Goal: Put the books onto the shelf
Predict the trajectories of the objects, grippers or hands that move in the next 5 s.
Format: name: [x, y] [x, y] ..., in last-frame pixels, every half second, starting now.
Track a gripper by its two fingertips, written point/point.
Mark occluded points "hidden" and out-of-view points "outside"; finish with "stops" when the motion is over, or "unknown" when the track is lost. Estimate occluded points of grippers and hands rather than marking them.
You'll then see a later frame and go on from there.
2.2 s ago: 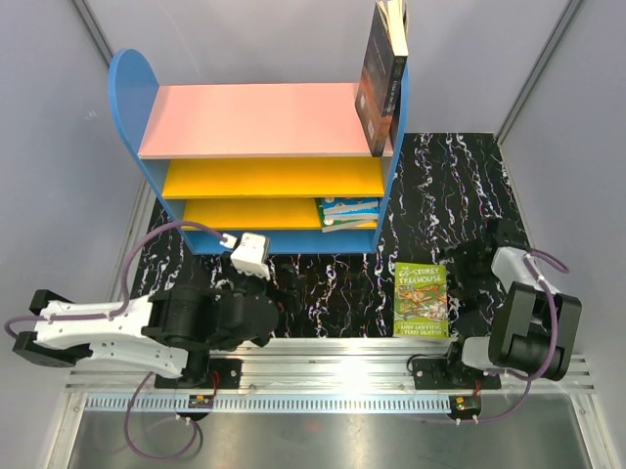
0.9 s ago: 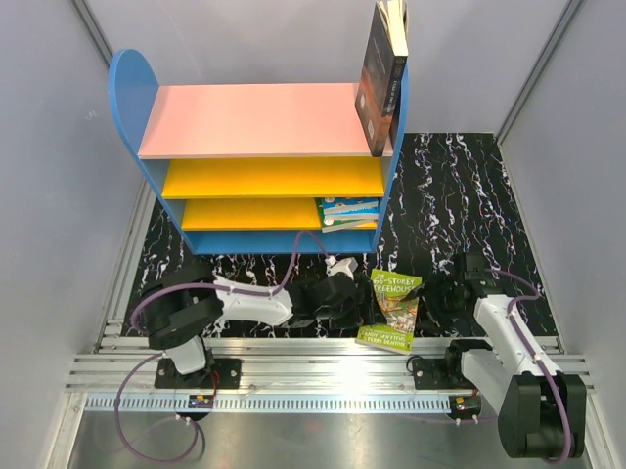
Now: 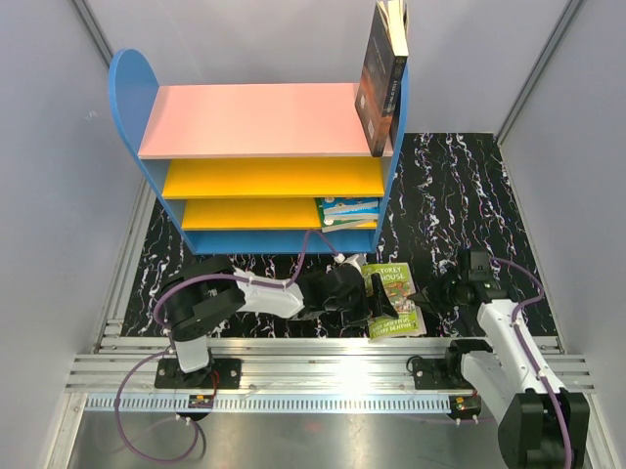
green paperback book: [393, 301] [390, 300] [390, 297] [385, 295] [381, 294] [370, 274] [356, 239] [336, 182] [313, 102] [304, 48] [323, 79]
robot's left gripper: [372, 323]/[397, 316] [367, 326]/[388, 317] [365, 319]/[382, 307] [352, 309]/[361, 292] [362, 297]/[363, 289] [360, 295]/[362, 290] [372, 271]/[377, 271] [294, 184]/[303, 186] [322, 90]/[335, 92] [296, 48]/[309, 46] [336, 101]/[346, 103]
robot's right gripper: [410, 299]/[410, 299] [405, 296]/[405, 296] [403, 289]/[403, 289] [399, 280]/[399, 280] [395, 281]/[395, 281] [395, 279]/[395, 283] [407, 263]/[423, 285] [424, 271]/[450, 292] [426, 272]/[454, 290] [429, 277]/[458, 296] [425, 295]/[454, 313]

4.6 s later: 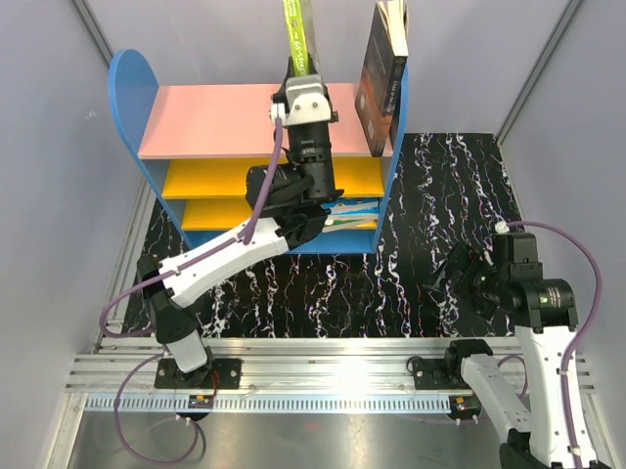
green paperback book: [301, 34] [330, 95] [317, 97] [309, 95] [329, 90] [338, 76] [351, 57] [369, 83] [369, 84] [376, 83] [375, 83]
black and orange book: [382, 78] [384, 78] [384, 78] [384, 78] [385, 78] [386, 78] [387, 78] [394, 78] [395, 78] stops
robot's left gripper: [296, 56]/[308, 54] [340, 113]/[350, 115] [316, 128]/[326, 130] [310, 137]/[320, 139] [339, 112]/[349, 112] [348, 100]/[358, 102] [346, 76]/[356, 78] [366, 111]/[376, 114] [359, 115]/[369, 117] [359, 123]/[388, 130] [357, 123]/[388, 130]
robot's right gripper: [427, 283]/[457, 302] [425, 296]/[453, 315] [426, 297]/[453, 316] [426, 297]/[453, 316] [425, 300]/[452, 319] stops

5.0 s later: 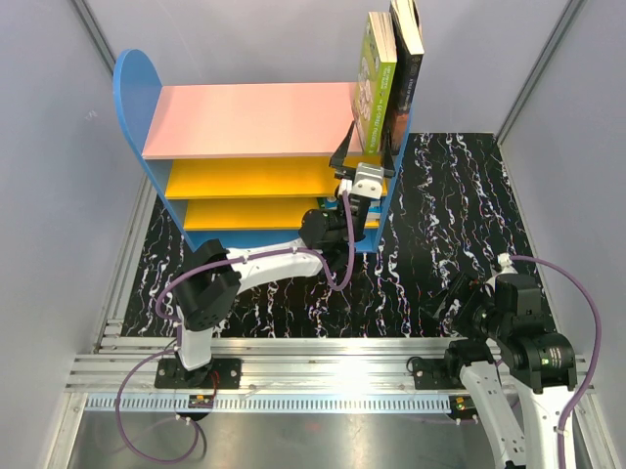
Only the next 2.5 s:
robot's left gripper: [357, 123]/[388, 130] [357, 141]/[387, 149] [352, 198]/[384, 210] [276, 242]/[322, 257] [187, 235]/[223, 233] [191, 243]/[235, 241]
robot's right gripper: [424, 305]/[451, 320] [424, 306]/[451, 320] [425, 308]/[451, 321] [421, 286]/[447, 300] [427, 273]/[447, 282] [432, 282]/[453, 292]

